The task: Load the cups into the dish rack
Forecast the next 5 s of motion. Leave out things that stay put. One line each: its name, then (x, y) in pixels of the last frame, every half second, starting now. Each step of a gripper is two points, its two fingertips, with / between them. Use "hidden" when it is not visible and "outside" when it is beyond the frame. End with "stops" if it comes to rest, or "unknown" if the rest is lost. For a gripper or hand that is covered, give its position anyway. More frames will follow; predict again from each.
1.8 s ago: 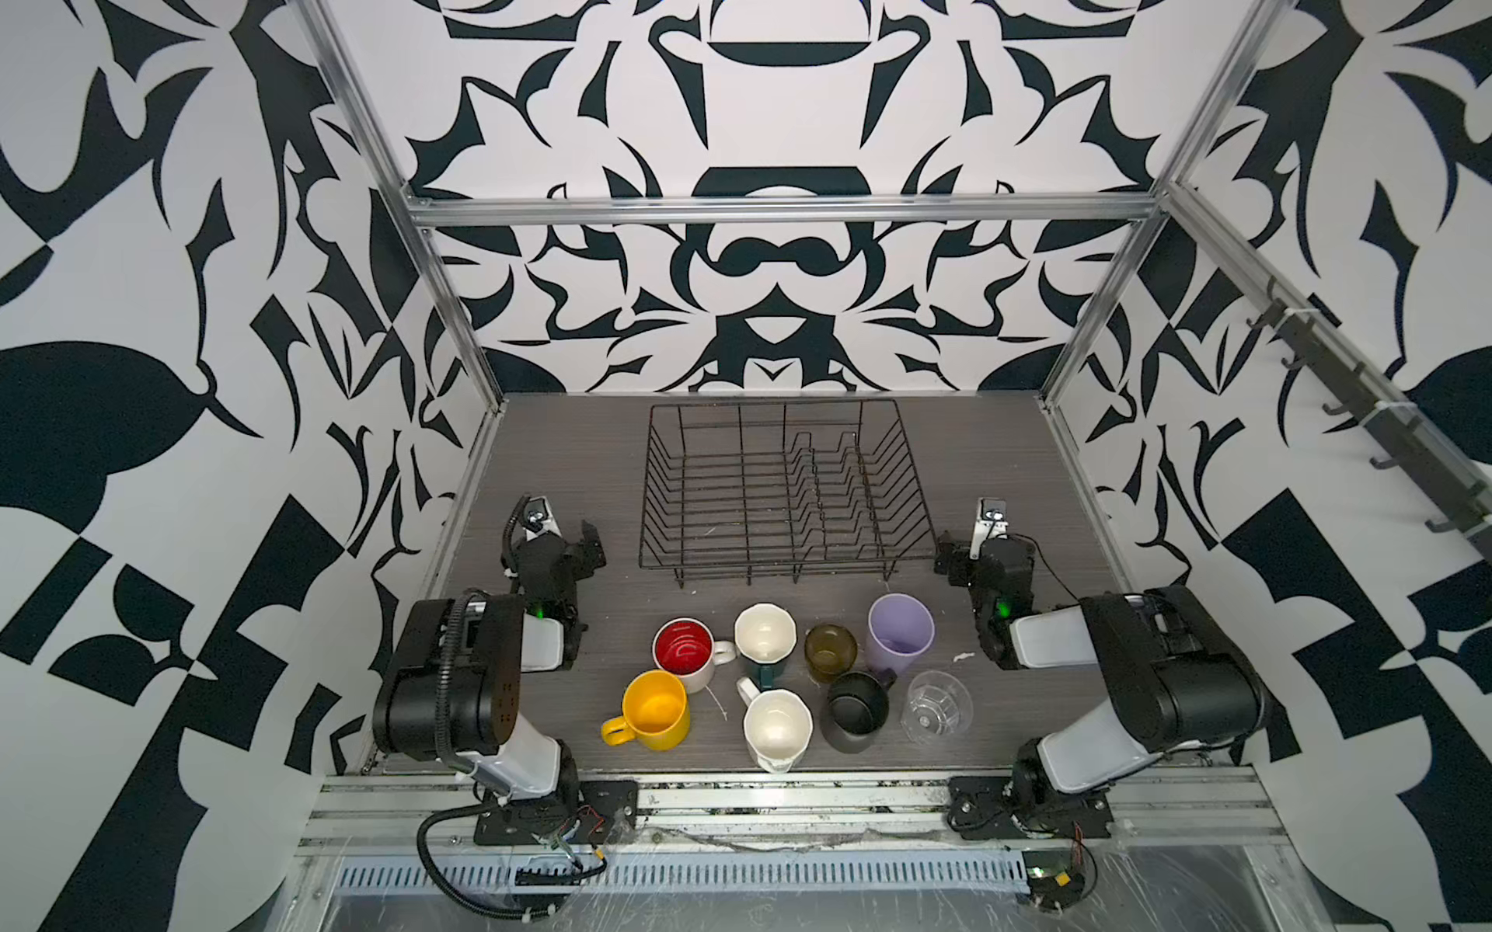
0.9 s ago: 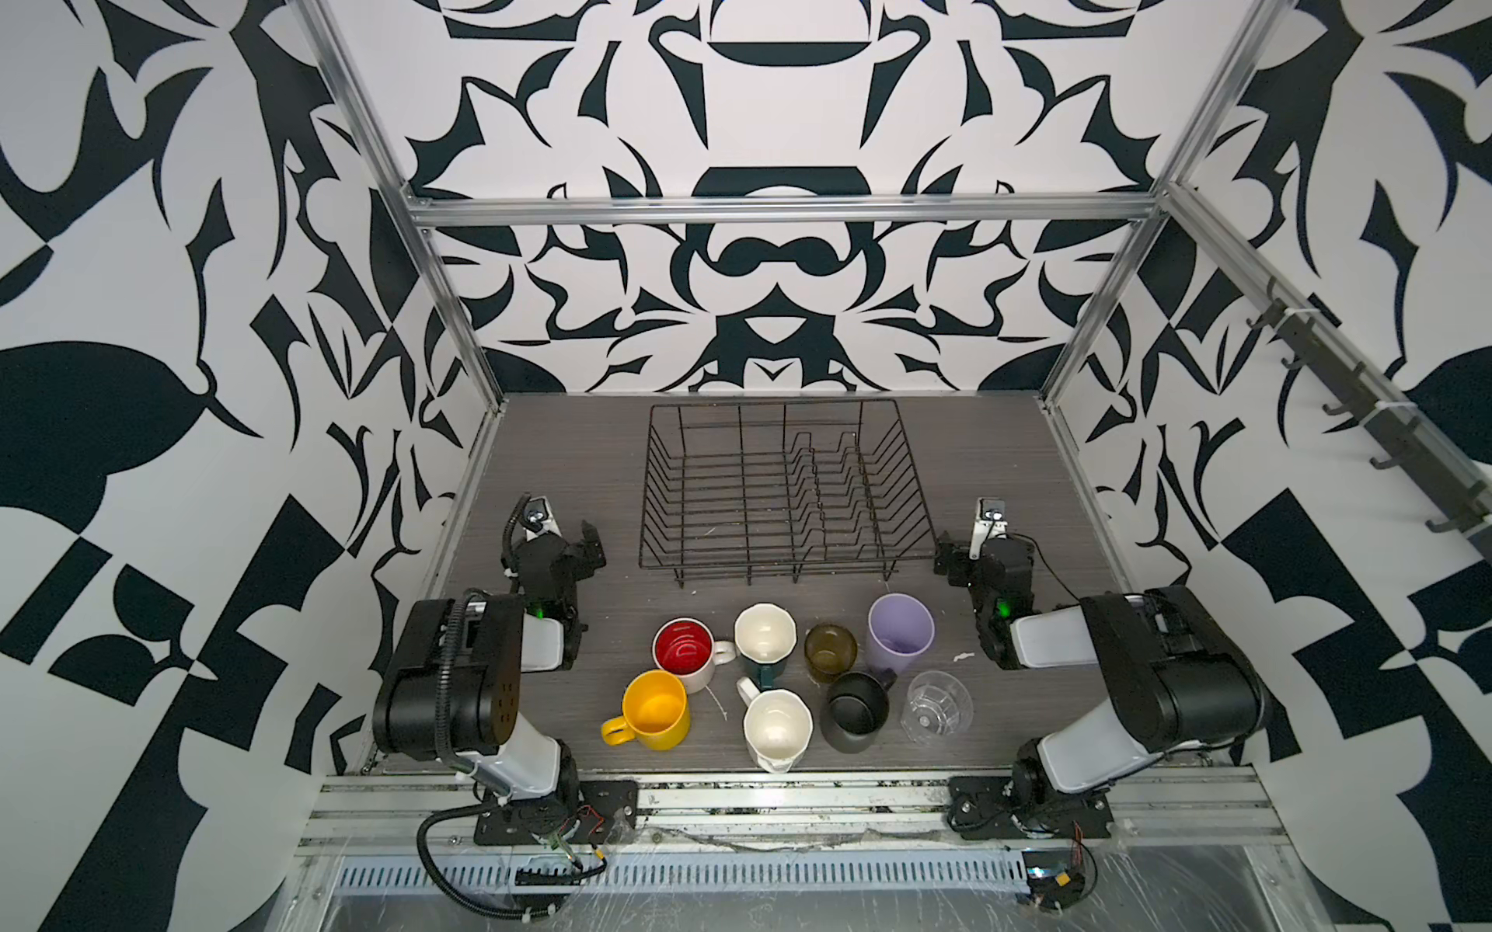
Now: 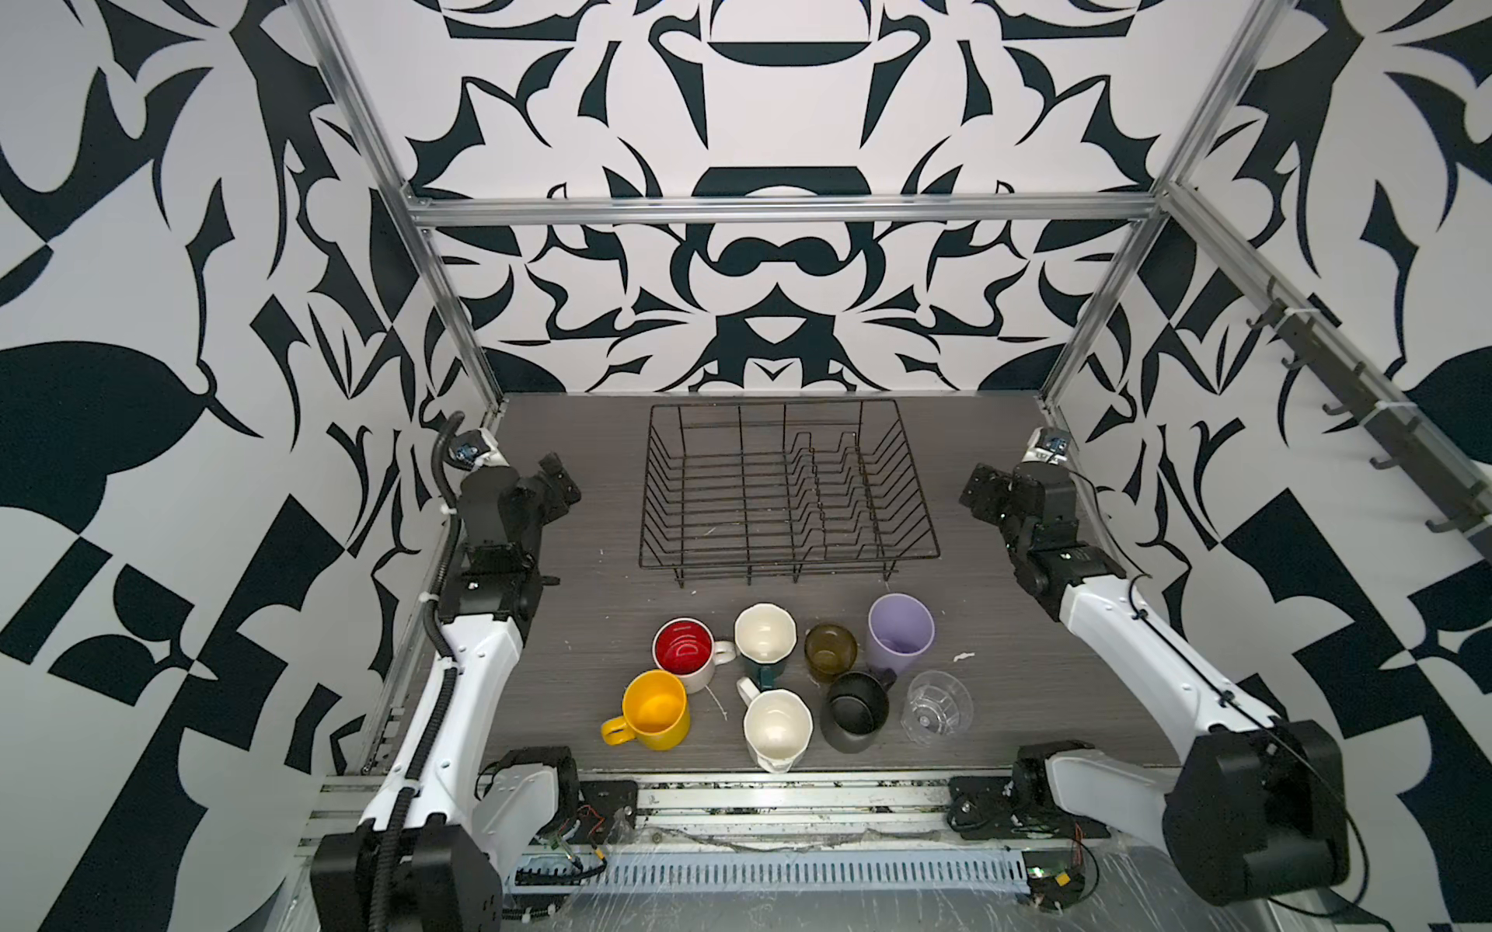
yellow mug: (653, 711) (653, 711) (653, 711) (653, 711) (653, 711) (651, 711) (650, 710) (649, 708) (648, 706) (674, 643) (700, 581)
robot's left gripper: (500, 485)/(553, 458) (548, 598)/(593, 569) (596, 658)/(643, 641) (604, 680)/(646, 669) (601, 702)/(639, 693) (611, 700)/(637, 695) (617, 703)/(630, 700) (623, 708)/(630, 706) (622, 709)/(626, 708) (606, 676)/(611, 674) (606, 624)/(610, 622)
robot's right gripper: (978, 470)/(1031, 489) (959, 488)/(1008, 503) (952, 490)/(999, 504) (957, 484)/(1005, 499) stops

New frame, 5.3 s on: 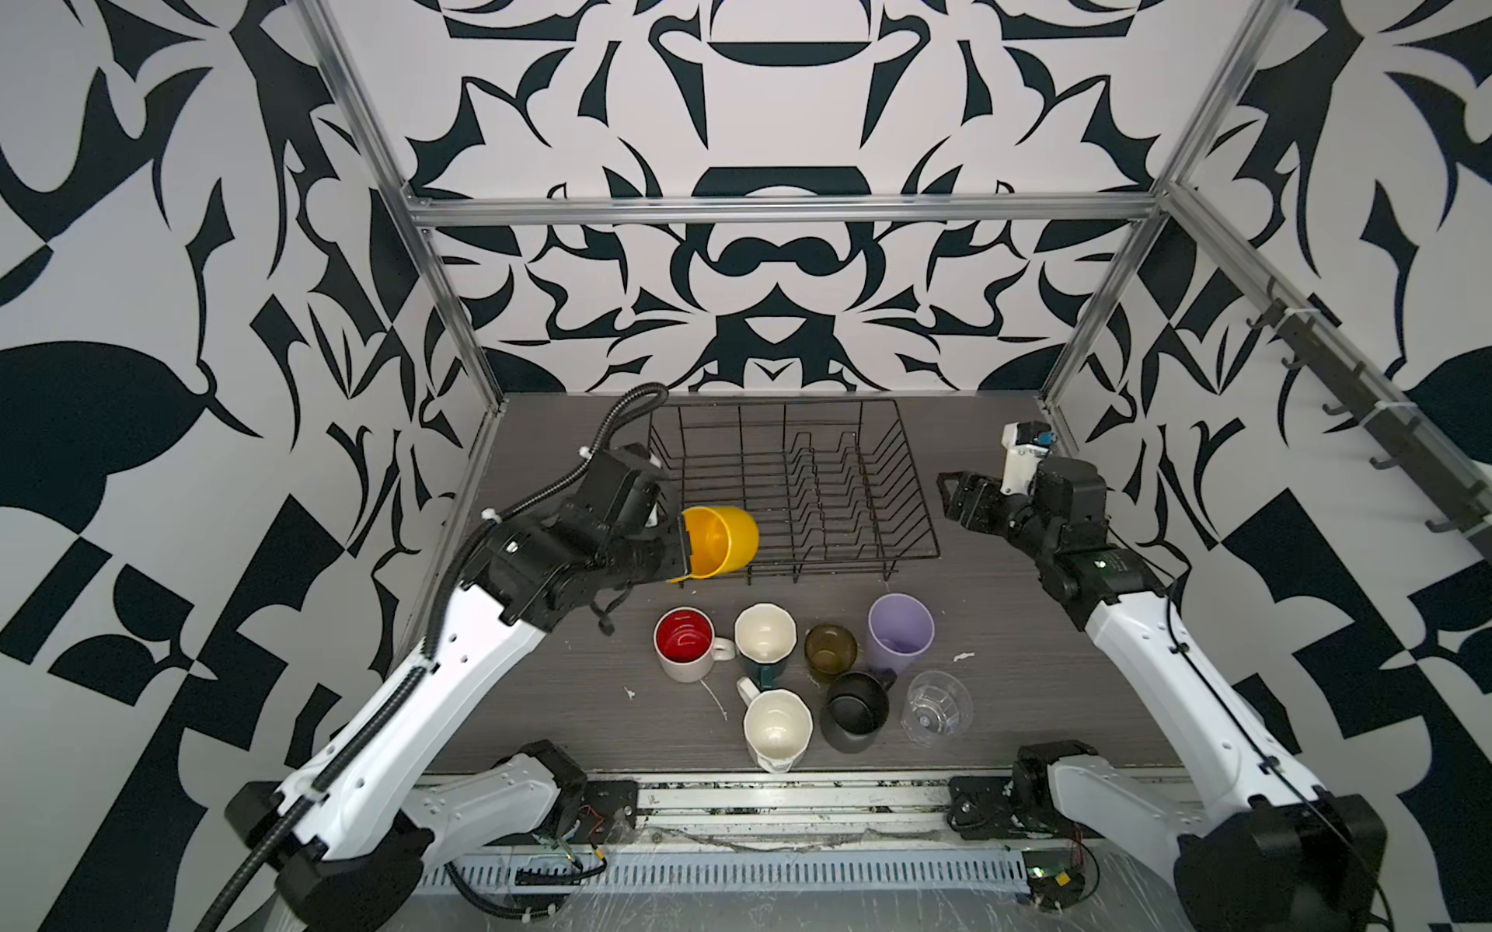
yellow mug: (716, 543) (764, 464) (790, 439) (800, 439) (803, 440) (805, 438) stops
robot's left gripper: (679, 543)/(683, 543) (739, 456)/(742, 455) (772, 442)/(774, 440) (778, 447)/(780, 446) (783, 449)/(783, 448) (787, 447)/(787, 446) (797, 453)/(798, 451) stops
robot's right gripper: (939, 478)/(980, 486) (906, 451)/(928, 443) (885, 443)/(892, 436) (839, 460)/(842, 439) (831, 456)/(840, 437) (827, 442)/(830, 425) (831, 442)/(843, 422) (838, 449)/(848, 426) (827, 446)/(831, 428) (814, 447)/(816, 430) (812, 451)/(816, 435)

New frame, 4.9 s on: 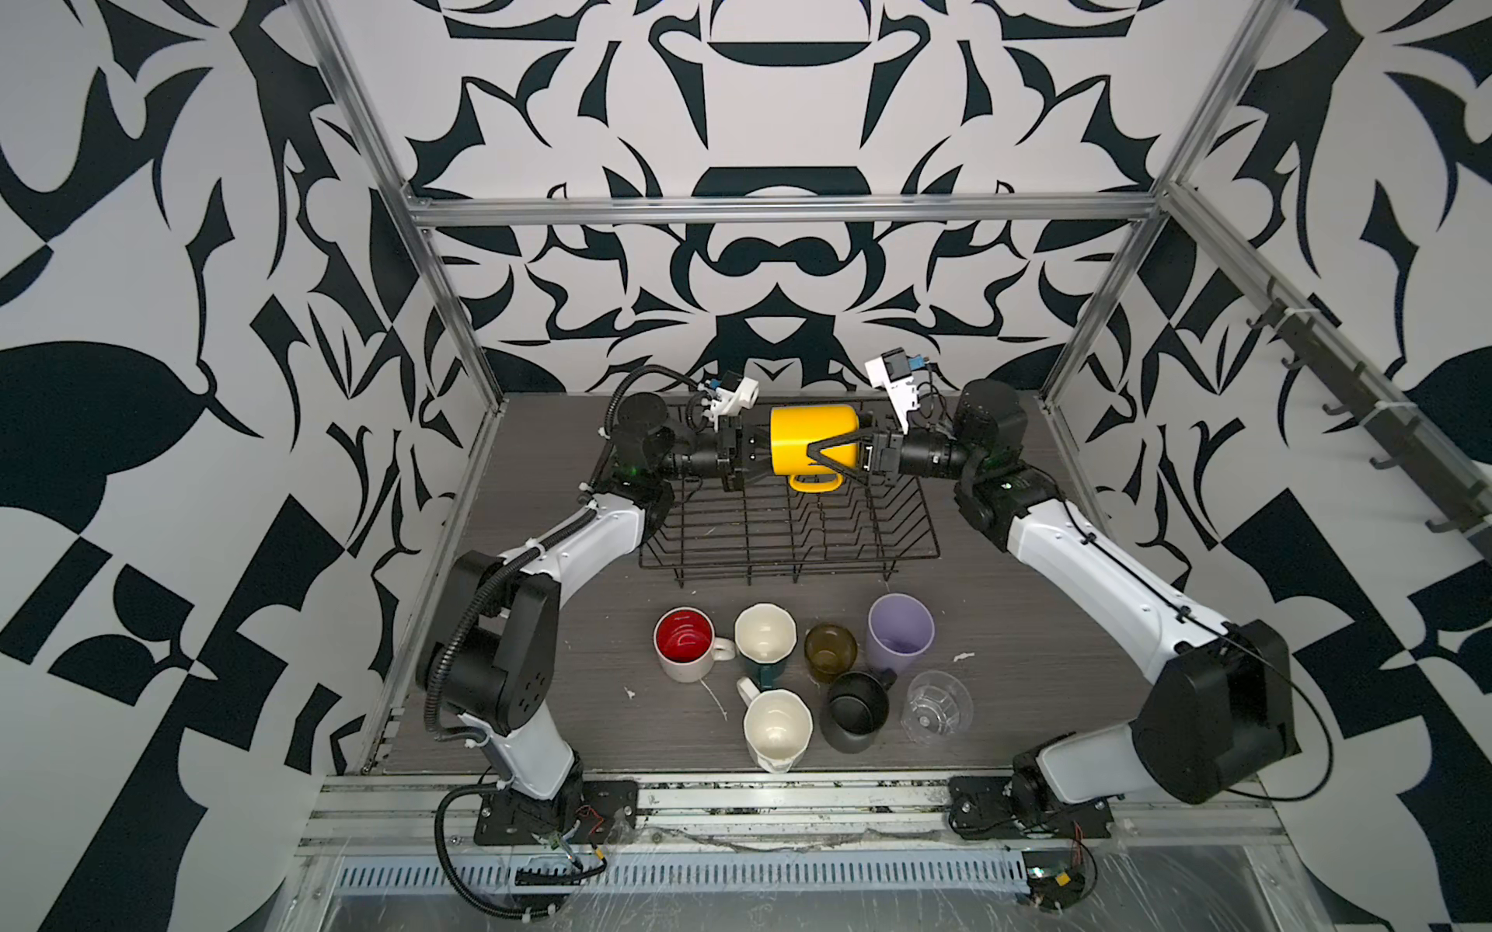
yellow mug: (816, 443) (814, 447) (814, 445) (838, 446) (864, 441) (878, 430) (877, 427) (873, 432) (872, 443) (869, 450) (864, 456)
robot's left gripper: (804, 454)/(804, 452) (799, 459)/(800, 457) (798, 466)/(803, 454) (773, 474)/(793, 458) (690, 456)/(737, 453) (586, 462)/(652, 457) (543, 469)/(615, 457) (523, 484)/(598, 470) (523, 491)/(598, 477) stops
robot's right gripper: (813, 450)/(816, 434) (811, 456)/(815, 438) (811, 445)/(819, 435) (823, 445)/(838, 434) (850, 437)/(886, 429) (853, 428)/(896, 415) (850, 426)/(894, 409) (844, 430)/(885, 412) (845, 442)/(884, 424) (839, 453)/(875, 436) (838, 460)/(874, 442)

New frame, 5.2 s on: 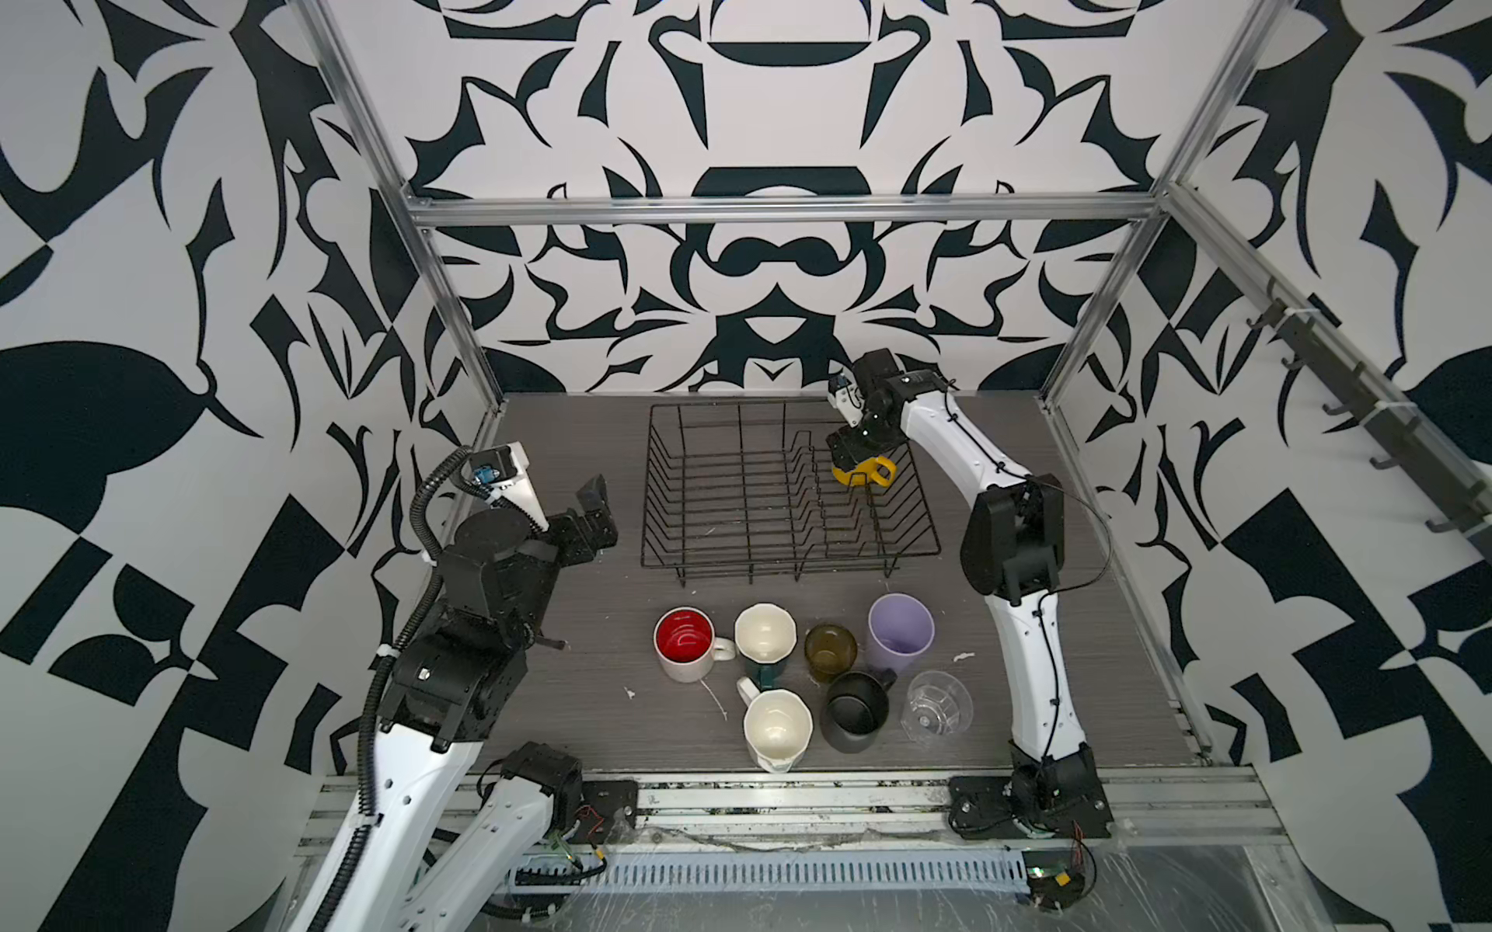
robot's left gripper: (527, 496)/(599, 480) (522, 498)/(594, 479) (524, 536)/(594, 512) (567, 604)/(622, 581) (603, 640)/(645, 619) (625, 644)/(667, 624) (637, 639)/(677, 622) (640, 640)/(676, 625) (649, 638)/(674, 627) (654, 636)/(670, 629) (654, 638)/(661, 635)
robot's right gripper: (838, 460)/(874, 442) (833, 452)/(877, 431) (841, 417)/(890, 401) (856, 434)/(906, 428) (858, 452)/(908, 449) stops

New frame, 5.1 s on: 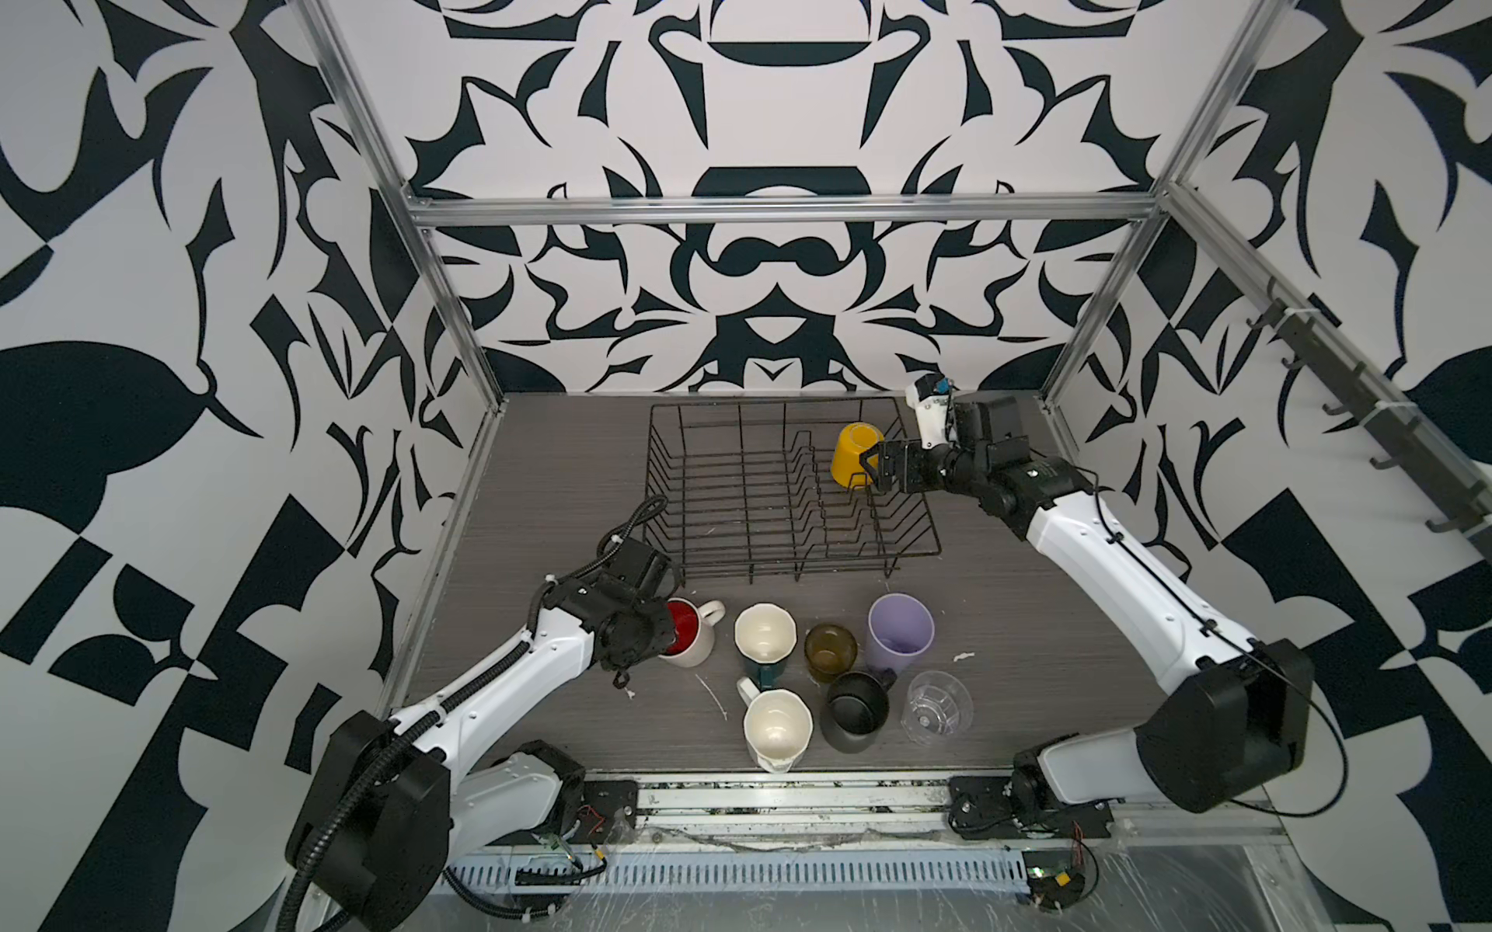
white mug with red interior: (683, 631) (671, 639) (659, 616) (684, 566) (733, 511) (758, 489) (765, 489) (773, 489) stops
robot's left gripper: (653, 641)/(658, 639) (642, 655)/(646, 653) (618, 618)/(622, 616) (658, 566)/(662, 565) (711, 502)/(714, 501) (741, 492)/(744, 491) (754, 496)/(756, 495) (757, 497)/(759, 495) stops
robot's right gripper: (862, 459)/(911, 454) (860, 460)/(908, 455) (854, 457)/(899, 453) (841, 456)/(878, 449) (833, 488)/(850, 459) (826, 532)/(828, 478) (809, 530)/(812, 469) (791, 524)/(791, 465) (776, 526)/(773, 470) stops

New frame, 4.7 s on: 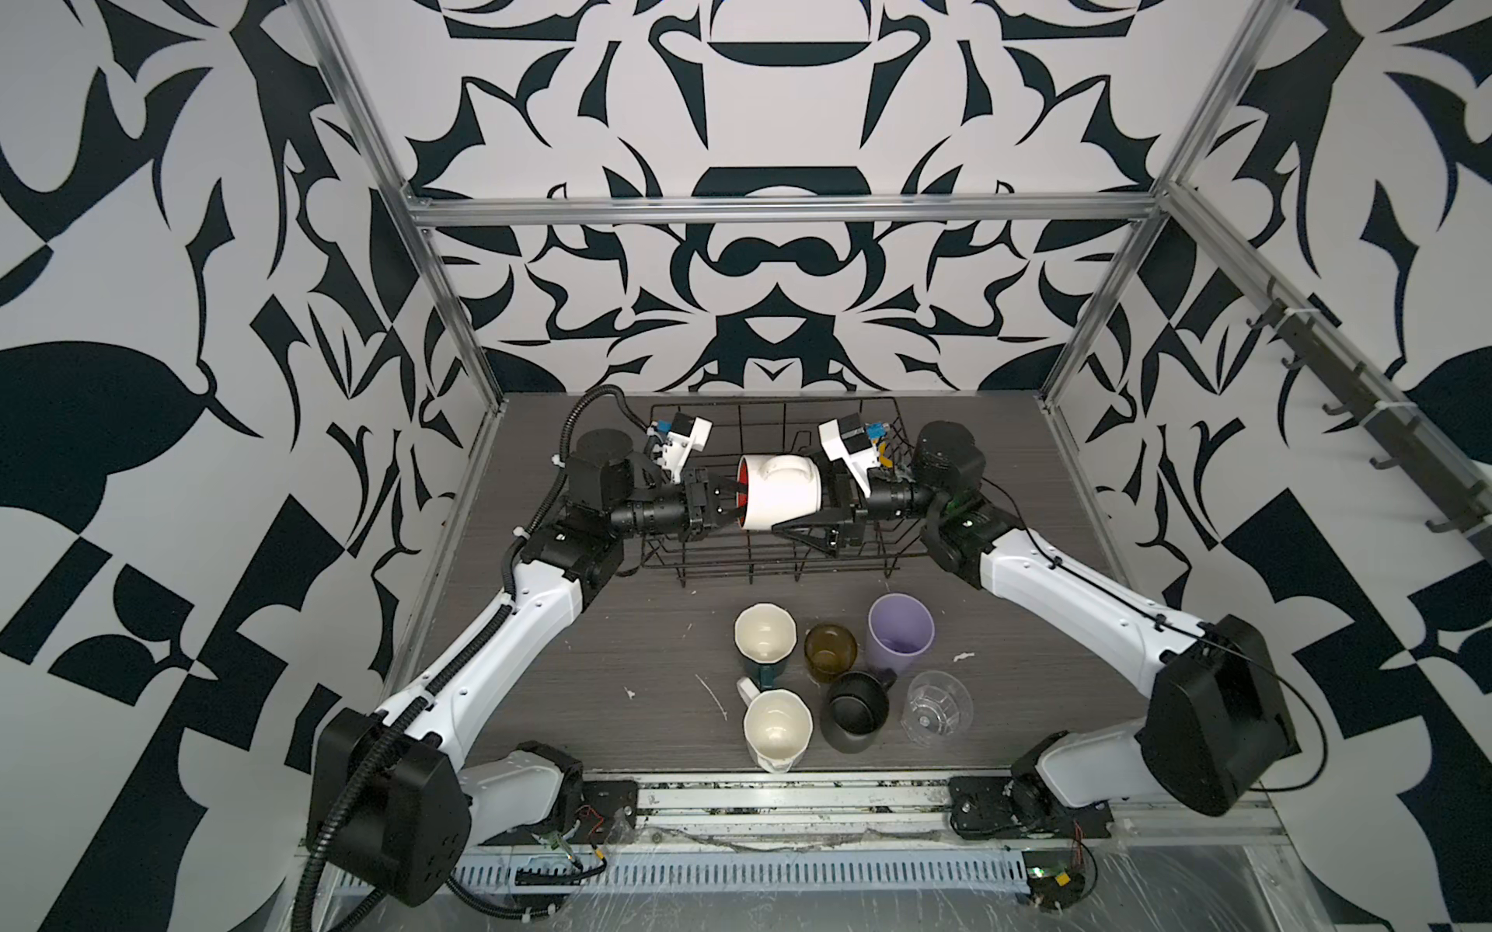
white mug with red interior: (779, 489) (786, 485) (793, 481) (834, 467) (866, 469) (878, 474) (875, 479) (876, 484) (875, 490) stops
robot's left gripper: (765, 500)/(766, 498) (765, 502)/(770, 497) (744, 509)/(770, 490) (674, 495)/(720, 480) (605, 492)/(662, 478) (588, 493)/(649, 481) stops
robot's right gripper: (776, 530)/(771, 477) (776, 524)/(777, 475) (780, 515)/(791, 475) (820, 495)/(854, 464) (856, 487)/(903, 469) (866, 495)/(912, 473) (856, 498)/(897, 473) (860, 507)/(899, 481) (858, 515)/(895, 489) stops

